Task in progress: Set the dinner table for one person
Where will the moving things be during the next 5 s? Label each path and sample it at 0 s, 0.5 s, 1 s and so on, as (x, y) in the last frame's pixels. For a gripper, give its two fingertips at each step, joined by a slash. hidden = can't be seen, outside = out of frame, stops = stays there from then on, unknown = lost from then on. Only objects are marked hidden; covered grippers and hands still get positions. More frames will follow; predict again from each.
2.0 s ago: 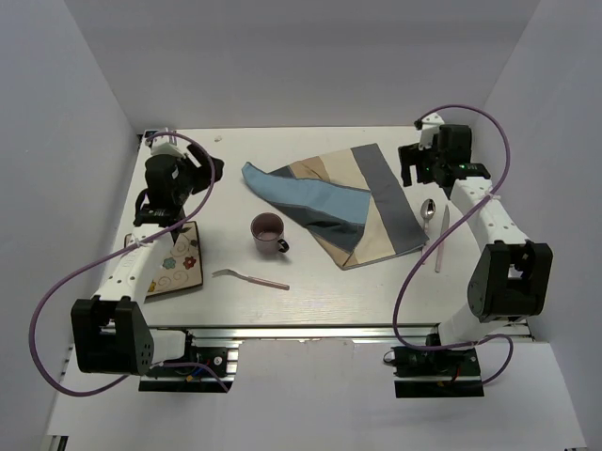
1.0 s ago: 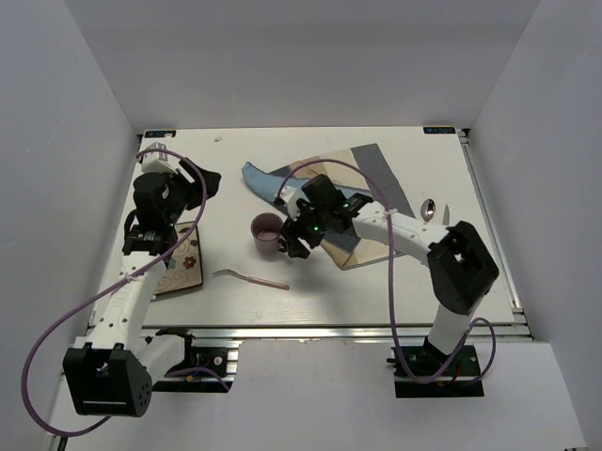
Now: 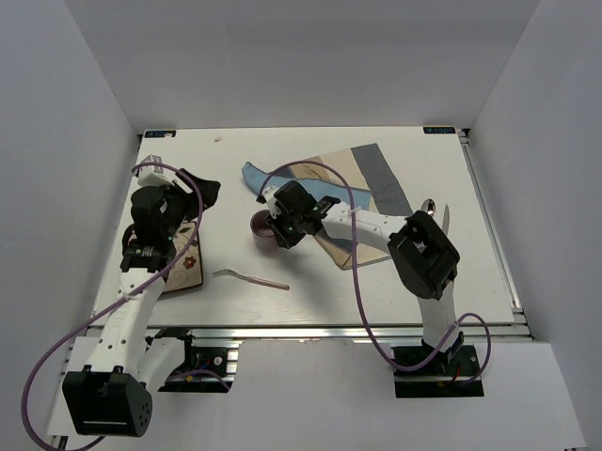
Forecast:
mauve mug: (267, 231) (351, 160) (409, 161) (422, 162) stops
striped cloth placemat: (343, 202) (343, 202) (343, 202) (343, 202) (343, 202) (343, 202) (343, 202) (343, 202) (343, 202) (341, 203) (324, 215)
robot's left gripper: (198, 194)/(217, 182) (216, 193)/(233, 181) (224, 190)/(242, 176) (226, 190)/(244, 176) (227, 191)/(245, 176) (227, 190)/(244, 175) (226, 191)/(243, 176) (226, 193)/(243, 177) (225, 193)/(242, 177) (223, 191)/(240, 175) (210, 195)/(229, 178)
robot's right gripper: (280, 244)/(283, 241) (344, 172)/(348, 170) (411, 175)/(416, 174) (424, 176)/(429, 175) (428, 161)/(448, 155) (357, 194)/(370, 190) (360, 193)/(373, 191) (360, 197)/(370, 196) (361, 197)/(361, 197) (303, 204)/(303, 204) (273, 253)/(274, 237)

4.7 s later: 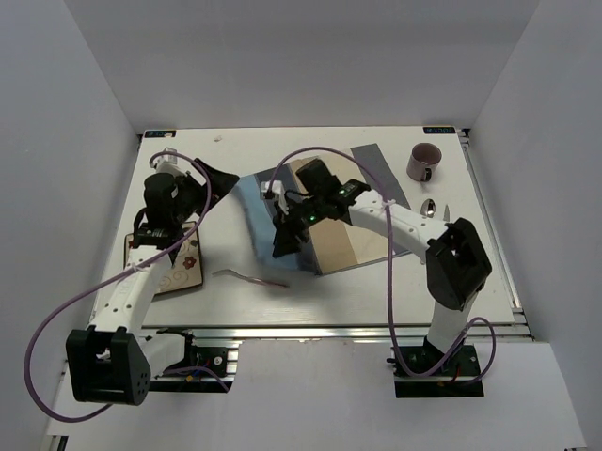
robot's left gripper: (218, 193)/(236, 177) (213, 207)/(231, 191) (225, 231)/(242, 222) (220, 238)/(239, 231) (221, 240)/(240, 233) (227, 239)/(240, 234) (237, 233)/(238, 233) (246, 212)/(247, 212) (238, 208)/(239, 207) stops
robot's right gripper: (273, 256)/(274, 245) (289, 215)/(295, 206) (353, 192)/(368, 185) (385, 194)/(404, 188) (394, 198)/(407, 194) (403, 197)/(403, 197) (405, 198)/(405, 198) (408, 201)/(408, 201) (410, 206)/(410, 206) stops

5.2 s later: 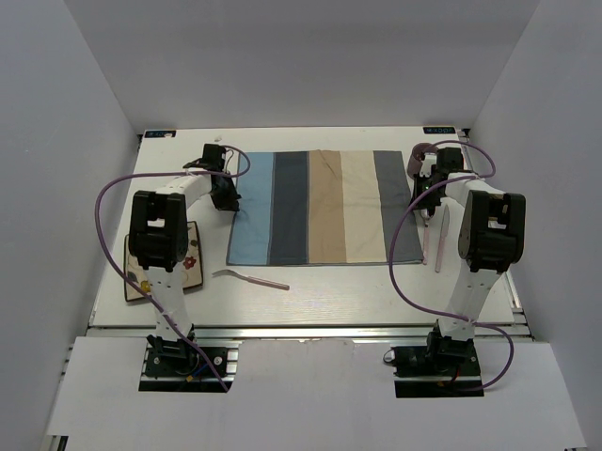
mauve mug: (423, 163) (423, 163) (423, 163) (423, 163) (424, 162) (415, 160) (388, 153) (378, 156) stops
robot's left gripper: (235, 209)/(236, 209) (225, 209)/(240, 203) (211, 168)/(215, 166) (205, 183)/(219, 174) (203, 180)/(217, 170) (208, 184)/(221, 174) (210, 189)/(223, 177) (210, 191)/(224, 179) (214, 190)/(220, 183) (213, 207)/(223, 195) (202, 218)/(216, 200)
robot's right gripper: (411, 208)/(411, 208) (409, 206)/(418, 206) (419, 180)/(433, 177) (422, 178)/(442, 178) (427, 176)/(432, 176) (419, 171)/(423, 171) (389, 159)/(393, 158) (383, 166)/(390, 164) (392, 170)/(402, 166) (403, 218)/(408, 215) (325, 270)/(325, 250)

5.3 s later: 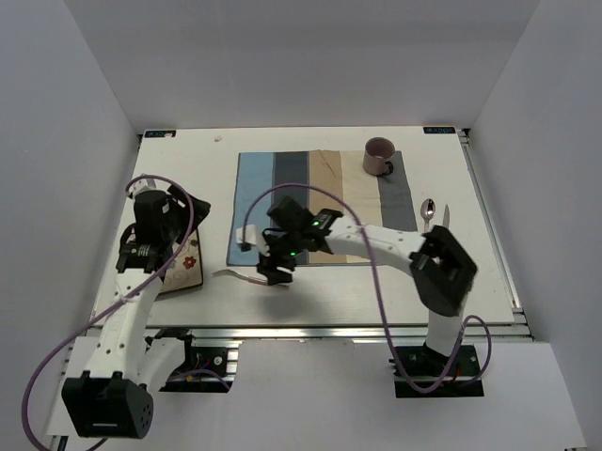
pink-handled fork: (251, 279) (251, 279) (252, 278) (254, 268) (263, 218) (268, 195) (268, 211) stops
robot's left gripper: (190, 221)/(206, 203) (164, 226)/(185, 207) (161, 225)/(182, 207) (160, 207)/(181, 190) (165, 200)/(184, 183) (167, 198)/(185, 181) (171, 200)/(188, 183) (172, 200)/(189, 183) (198, 193)/(199, 193) (220, 199)/(227, 192) (207, 200)/(218, 189)
robot's right gripper: (269, 284)/(268, 263) (252, 287)/(255, 268) (251, 281)/(252, 275) (259, 278)/(259, 277) (274, 205)/(275, 204) (273, 199)/(273, 199) (269, 210)/(269, 210) (262, 209)/(275, 214) (274, 207)/(286, 206) (344, 189)/(357, 185) (313, 223)/(321, 217)

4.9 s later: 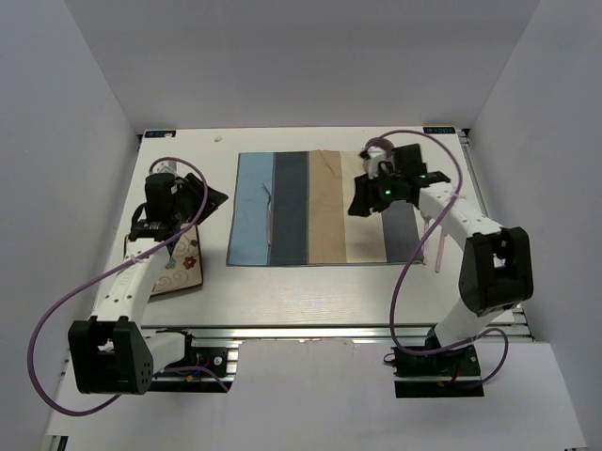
square floral plate: (164, 261) (164, 261) (164, 261) (163, 261) (163, 261) (169, 259) (187, 246) (225, 212) (279, 200) (304, 199) (318, 202)
robot's left gripper: (215, 205)/(225, 195) (181, 183)/(196, 169) (177, 192)/(193, 176) (176, 196)/(193, 180) (176, 197)/(192, 180) (165, 176)/(184, 159) (160, 162)/(180, 146) (173, 167)/(191, 152) (193, 169)/(209, 155) (197, 168)/(213, 154) (197, 167)/(213, 153)
robot's right gripper: (347, 213)/(358, 207) (224, 241)/(234, 238) (199, 263)/(208, 264) (188, 262)/(197, 264) (193, 262)/(193, 262) (198, 255)/(199, 255) (210, 241)/(211, 242) (255, 210)/(256, 211) (310, 201)/(311, 202) (342, 195)/(342, 196) (346, 204)/(346, 204)

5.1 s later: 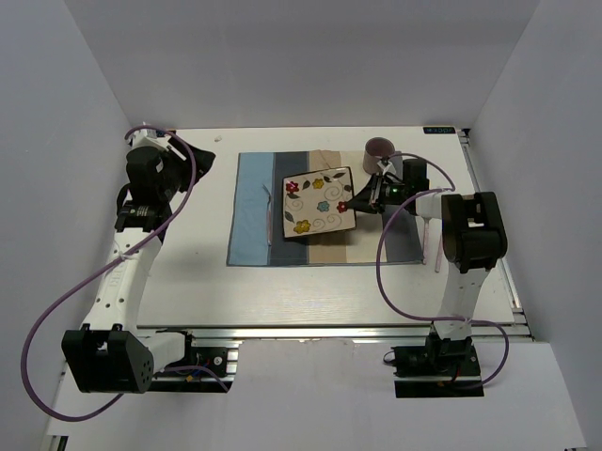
pink-handled knife: (442, 239) (442, 239) (442, 239) (442, 239) (442, 239) (442, 239) (445, 230) (421, 220) (380, 216) (375, 214) (375, 214)
robot's left gripper: (197, 167)/(213, 153) (198, 168)/(213, 155) (199, 171)/(215, 157) (209, 172)/(219, 163) (232, 173)/(237, 169) (236, 172)/(243, 167) (236, 172)/(243, 167) (237, 171)/(244, 166) (235, 172)/(243, 167) stops
robot's right gripper: (346, 204)/(346, 205) (348, 209)/(349, 210) (350, 208)/(360, 214) (398, 191)/(417, 188) (431, 240)/(444, 240) (437, 241)/(448, 241) (448, 238)/(449, 238) (397, 201)/(398, 201) (380, 212)/(382, 212) (386, 211)/(393, 211) (425, 227)/(432, 227)

